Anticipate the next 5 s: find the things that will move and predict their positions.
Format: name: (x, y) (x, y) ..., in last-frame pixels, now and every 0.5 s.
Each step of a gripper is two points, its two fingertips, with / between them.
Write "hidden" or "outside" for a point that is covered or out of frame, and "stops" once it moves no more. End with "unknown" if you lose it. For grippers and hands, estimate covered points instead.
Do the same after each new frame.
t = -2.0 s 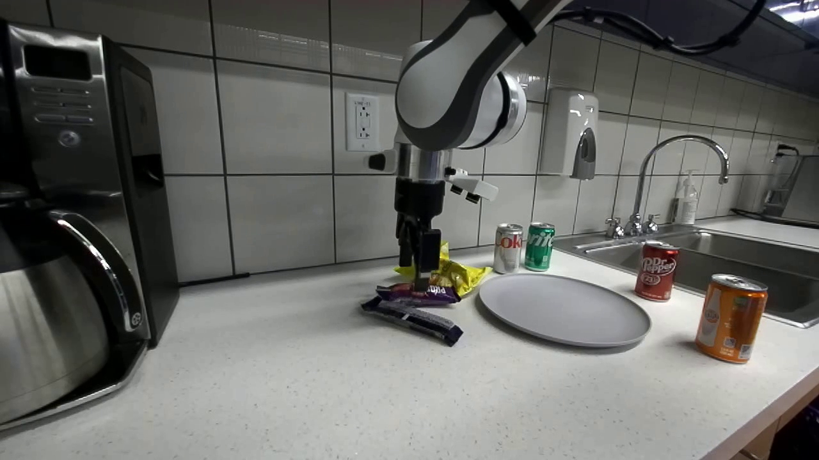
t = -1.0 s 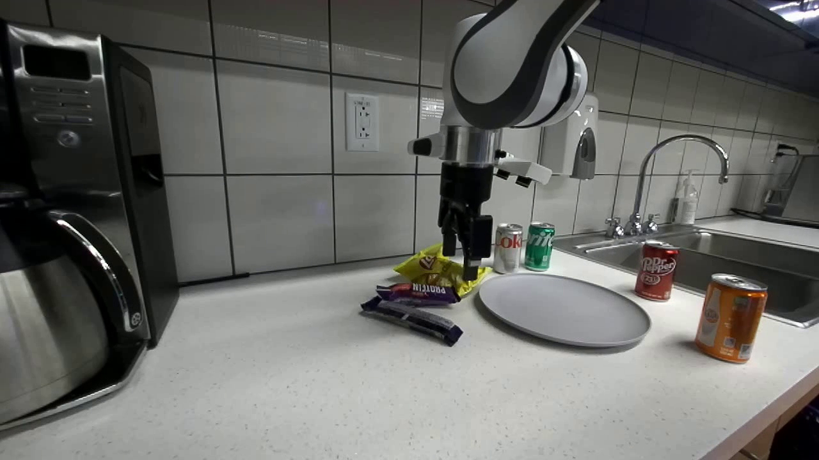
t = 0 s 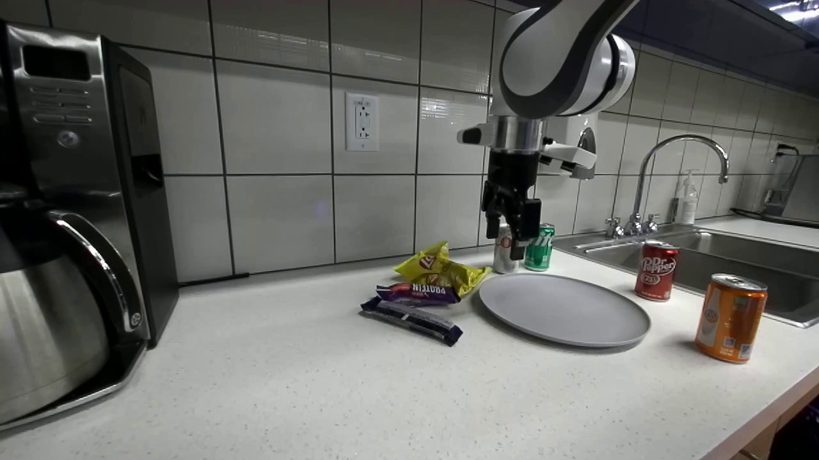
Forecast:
gripper: (491, 239)/(516, 259) (507, 234)/(534, 252) (513, 227)/(539, 245) (508, 219)/(531, 237) (509, 213)/(529, 230) (512, 211)/(531, 228) (512, 213)/(532, 228) (508, 216)/(529, 230) (501, 226)/(521, 240) (497, 230)/(517, 243) (495, 229)/(514, 242)

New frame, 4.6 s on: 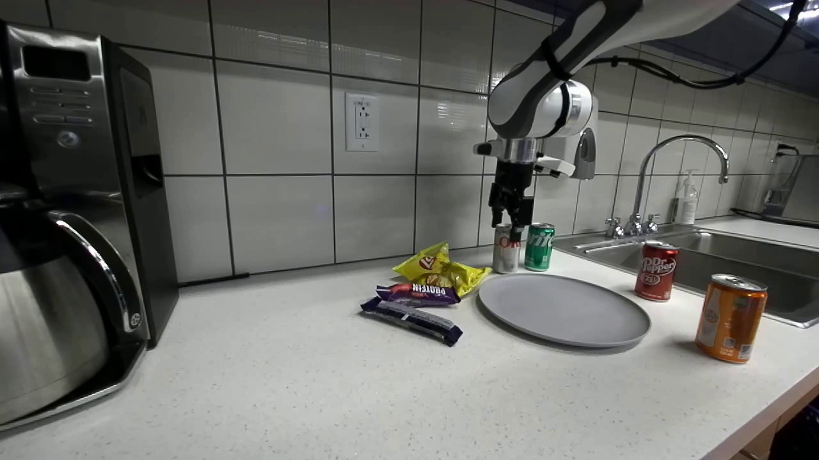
silver Diet Coke can: (507, 249) (504, 249) (502, 248) (500, 248) (499, 246) (498, 245) (495, 241) (493, 240) (494, 245) (494, 248) (502, 258)

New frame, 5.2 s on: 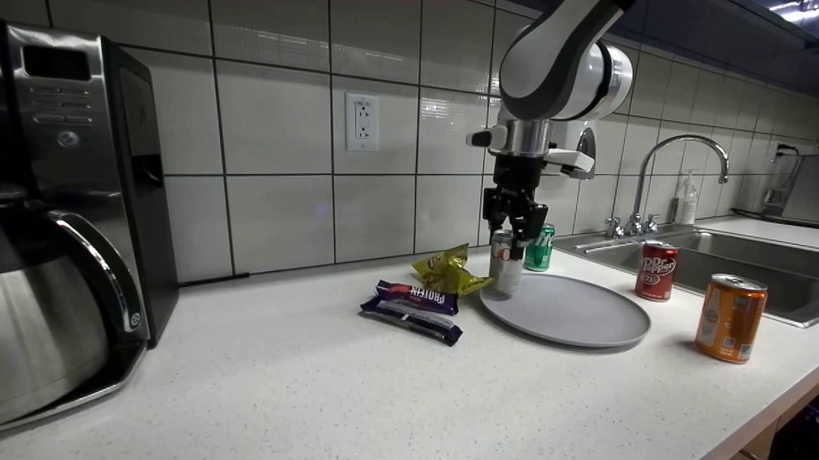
gripper: (495, 247)/(516, 259) (501, 250)/(522, 262) (497, 243)/(527, 260) (498, 233)/(528, 250) (505, 220)/(531, 239) (511, 217)/(536, 235) (523, 211)/(547, 229) (536, 207)/(559, 225) (549, 199)/(571, 217) (553, 197)/(573, 215) (549, 201)/(566, 218)

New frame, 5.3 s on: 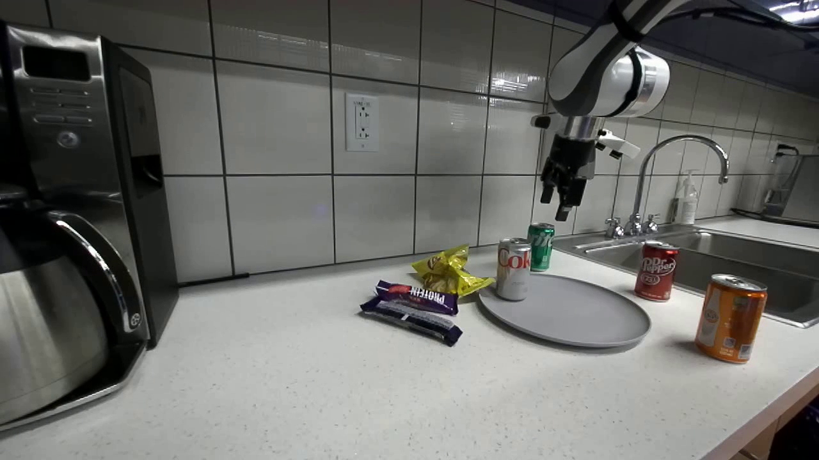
gripper: (545, 204)/(561, 221) (540, 208)/(556, 224) (540, 214)/(557, 228) (541, 221)/(558, 235) (540, 226)/(557, 239) (539, 226)/(556, 239) (536, 229)/(553, 241) (536, 235)/(548, 244) (535, 235)/(546, 244) (530, 235)/(541, 243) (526, 230)/(538, 238)

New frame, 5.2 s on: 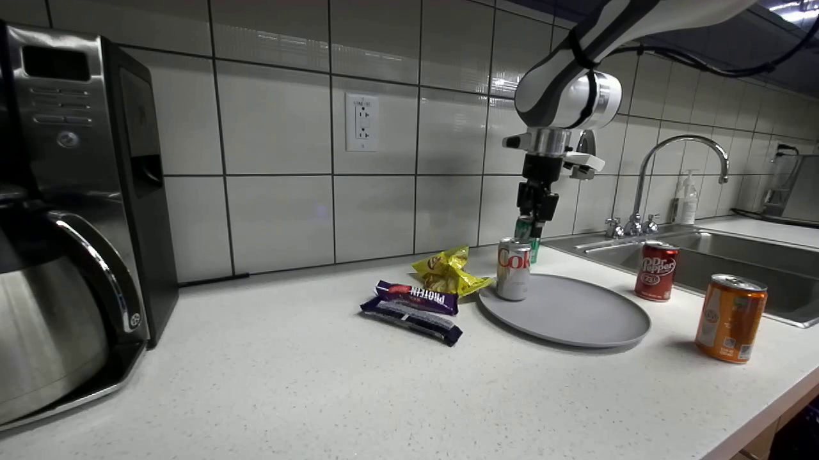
green Sprite can: (526, 240) (523, 239) (520, 240) (522, 246) (524, 252) (526, 256) (529, 261) stops
gripper: (524, 230)/(536, 238) (519, 230)/(532, 239) (516, 230)/(530, 239) (517, 234)/(533, 244) (519, 239)/(536, 249) (519, 241)/(537, 251) (523, 249)/(542, 260) (524, 248)/(546, 261) (522, 242)/(550, 259) (528, 231)/(556, 248) (550, 224)/(578, 243)

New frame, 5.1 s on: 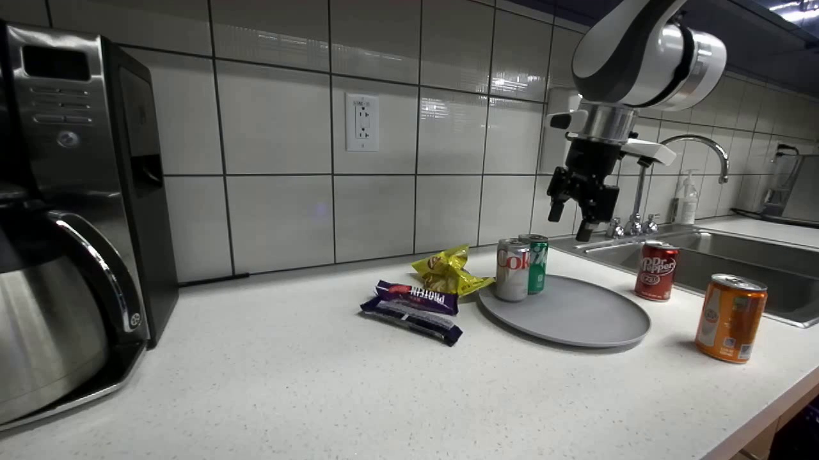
gripper: (554, 222)/(583, 241) (591, 215)/(621, 234) (615, 217)/(640, 235) (622, 226)/(634, 241) (625, 228)/(630, 242) (629, 231)/(632, 244) (633, 236)/(635, 248) (637, 242)/(640, 253) (642, 247)/(645, 258) (650, 251)/(653, 261) (655, 255)/(658, 265)

